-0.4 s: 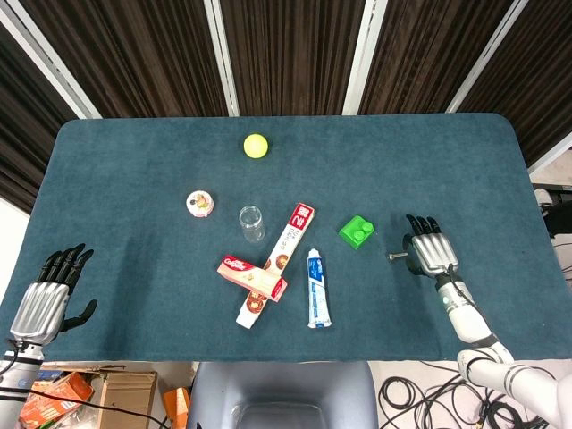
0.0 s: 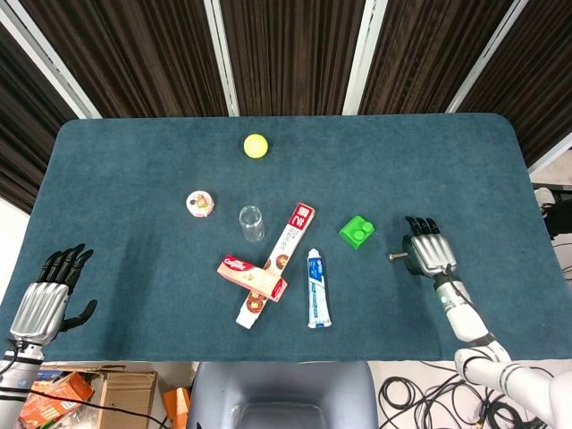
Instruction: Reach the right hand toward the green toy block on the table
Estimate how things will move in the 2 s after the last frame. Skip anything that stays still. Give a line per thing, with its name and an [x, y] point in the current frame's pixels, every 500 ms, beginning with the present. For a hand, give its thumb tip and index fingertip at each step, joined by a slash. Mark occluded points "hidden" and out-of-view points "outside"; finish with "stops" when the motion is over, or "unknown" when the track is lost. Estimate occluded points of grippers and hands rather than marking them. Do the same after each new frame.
right hand: [407, 237]/[407, 217] [406, 237]/[406, 217] [402, 235]/[402, 214] [395, 233]/[395, 213] [391, 231]/[391, 212]

